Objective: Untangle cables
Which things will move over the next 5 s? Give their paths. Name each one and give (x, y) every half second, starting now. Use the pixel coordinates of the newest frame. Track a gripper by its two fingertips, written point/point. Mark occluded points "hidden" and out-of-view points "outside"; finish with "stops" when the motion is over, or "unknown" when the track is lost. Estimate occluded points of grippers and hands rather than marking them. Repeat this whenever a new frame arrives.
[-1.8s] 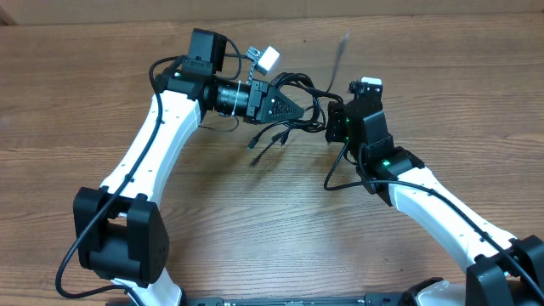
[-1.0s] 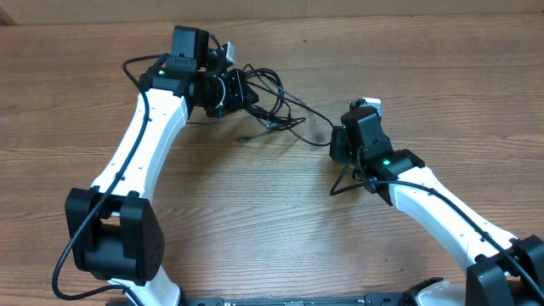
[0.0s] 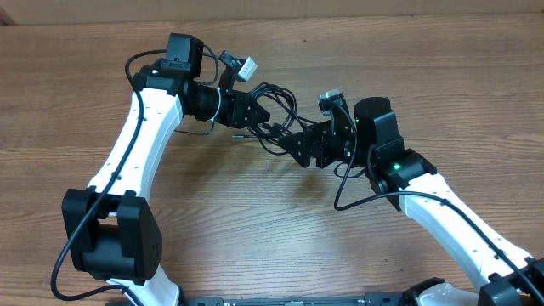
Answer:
short black cable with silver plug: (272, 117) (275, 124) (276, 128) (278, 131) (280, 134) (287, 134) (293, 136) (296, 141) (290, 131) (285, 123) (289, 122)
long coiled black cable bundle: (275, 120) (276, 127) (278, 131) (280, 135) (283, 139) (292, 140) (298, 142) (298, 147) (292, 137) (288, 128) (291, 127)
robot's left gripper: (268, 115)/(268, 115) (272, 123)/(272, 123) (275, 123)/(275, 123) (280, 129)/(281, 129) (271, 127)/(272, 127) (274, 115)/(274, 115) (298, 128)/(298, 128) (295, 146)/(295, 146) (292, 123)/(292, 123) (294, 118)/(294, 118) (296, 119)/(296, 119)
robot's right gripper: (283, 141)/(307, 129) (305, 122)/(341, 110) (300, 133)/(336, 118) (298, 123)/(316, 113) (308, 130)/(308, 129) (294, 157)/(294, 157) (295, 147)/(295, 147) (301, 140)/(309, 135) (302, 143)/(335, 130) (306, 145)/(318, 157) (302, 133)/(307, 150)

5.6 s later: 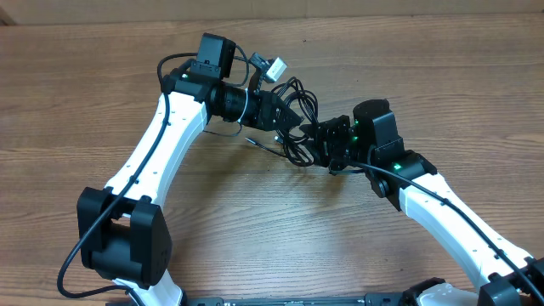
short black cable with silver plug: (292, 122) (290, 135) (290, 146) (292, 156) (294, 162) (291, 156) (289, 153) (290, 153) stops
long coiled black cable bundle: (295, 127) (293, 139) (292, 150) (292, 160) (292, 166) (290, 161) (289, 158) (290, 158) stops
robot's left gripper: (300, 119)/(300, 119) (272, 124)/(282, 124) (249, 121)/(277, 114) (254, 116)/(274, 110) (250, 148)/(266, 144) (266, 157)/(282, 154) (257, 155)/(272, 151) (262, 166)/(273, 163) (269, 166)/(277, 163) (269, 171)/(278, 168) (269, 166)/(273, 165)
robot's right gripper: (303, 130)/(305, 141) (303, 144)/(303, 145) (307, 143)/(307, 143) (310, 151)/(310, 151) (308, 157)/(308, 157) (300, 141)/(300, 141) (297, 138)/(297, 138) stops

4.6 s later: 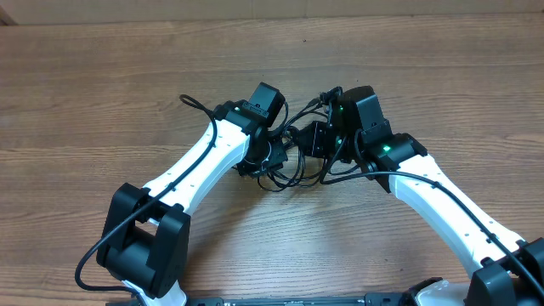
short black cable with silver plug: (292, 153) (294, 153) (294, 153) (296, 153) (299, 155) (284, 152) (268, 149) (262, 148) (263, 148) (265, 146) (262, 134)
long coiled black cable bundle: (292, 158) (294, 157) (294, 157) (296, 157) (300, 159) (286, 155) (271, 151) (265, 150) (266, 150) (269, 147) (265, 136)
robot's left gripper: (267, 171)/(276, 167) (271, 166)/(275, 165) (262, 170)/(277, 166) (267, 173)/(276, 170) (274, 168)/(275, 168) (250, 137)/(250, 137) (241, 116)/(244, 114) (218, 145)/(238, 135) (223, 165)/(241, 155) (234, 163)/(240, 159) (232, 157)/(232, 156)
robot's right gripper: (296, 138)/(296, 138) (295, 139)/(295, 139) (294, 140)/(294, 140) (294, 140)/(294, 140) (294, 140)/(294, 140) (308, 153)/(310, 153) (312, 154)/(323, 157) (302, 153)/(326, 159) (301, 152)/(327, 159) (302, 152)/(328, 158) (298, 156)/(324, 162)

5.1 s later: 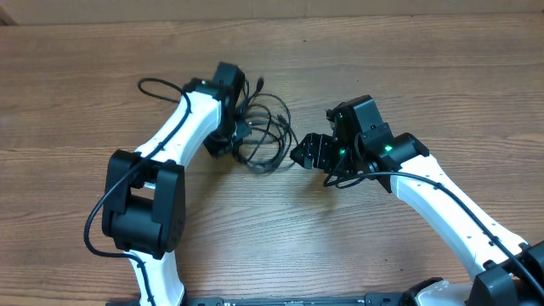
short black cable with silver plug: (262, 132) (262, 123) (275, 92) (286, 67) (290, 71) (295, 76) (295, 72) (284, 72) (272, 72) (257, 78) (228, 73)
long coiled black cable bundle: (264, 133) (264, 125) (278, 93) (289, 70) (290, 78) (292, 86) (298, 104) (319, 126) (340, 149) (354, 158) (350, 160)
robot's left gripper: (232, 148)/(233, 148) (237, 130)/(237, 130) (254, 110)/(254, 110) (252, 41)/(252, 41) (258, 44)/(258, 44) (281, 56)/(281, 56) (284, 19)/(284, 19) outside outside outside outside
robot's right gripper: (293, 157)/(318, 163) (283, 135)/(304, 147) (282, 137)/(301, 148) (281, 172)/(303, 181) (294, 100)/(325, 118) (302, 80)/(333, 100) (317, 123)/(348, 140) (378, 124)/(417, 144) (423, 123)/(462, 148) (383, 107)/(417, 128) (357, 99)/(390, 109)

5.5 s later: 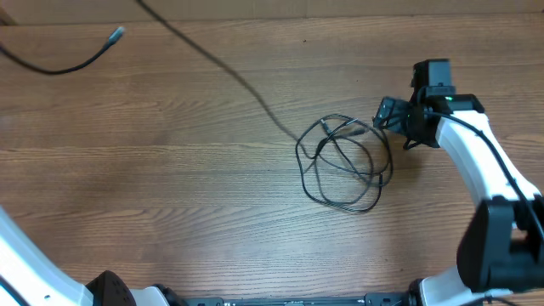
short black cable with silver plug: (200, 68) (191, 72) (191, 72) (193, 73) (202, 74) (211, 76) (227, 83) (244, 90) (262, 98) (264, 96) (266, 94)
long coiled black cable bundle: (345, 162) (343, 163) (343, 163) (339, 164) (321, 161) (304, 159) (300, 158) stops
robot's left gripper: outside outside outside outside outside (100, 12)/(100, 12) (129, 35)/(129, 35) (211, 69)/(211, 69) (243, 70)/(243, 70) (249, 69)/(249, 70) (250, 69)/(250, 69)
robot's right gripper: (381, 122)/(420, 134) (349, 121)/(381, 128) (292, 153)/(306, 135) (278, 133)/(278, 132) (269, 34)/(269, 34) (296, 81)/(296, 81) (325, 32)/(325, 32) (293, 47)/(293, 47) (279, 77)/(279, 76) (270, 87)/(271, 84) (257, 95)/(260, 84)

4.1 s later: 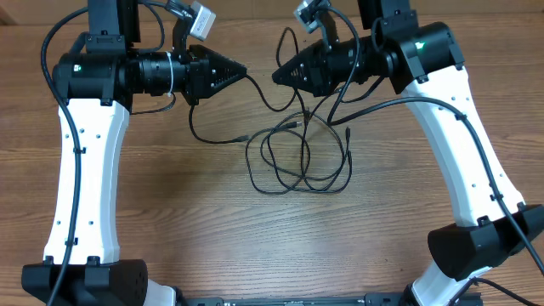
short black cable with silver plug: (262, 98) (264, 96) (266, 94) (262, 90) (220, 79) (168, 111) (116, 177) (86, 178) (78, 170) (81, 170) (73, 166)
robot's left gripper: (245, 70)/(245, 70) (249, 69)/(249, 70) (250, 69)/(250, 69) (236, 59)/(246, 72) (164, 60)/(184, 47) (114, 81)/(139, 57) (109, 92)/(135, 63) (127, 167)/(152, 127) (113, 198)/(141, 172) (114, 213)/(130, 202) (100, 207)/(101, 207)
robot's right gripper: (276, 78)/(277, 77) (270, 87)/(271, 84) (256, 94)/(260, 81) (261, 70)/(261, 69) (256, 44)/(256, 44) (171, 85)/(174, 85) (204, 106)/(237, 114) (310, 93)/(346, 105) (313, 91)/(350, 99) stops

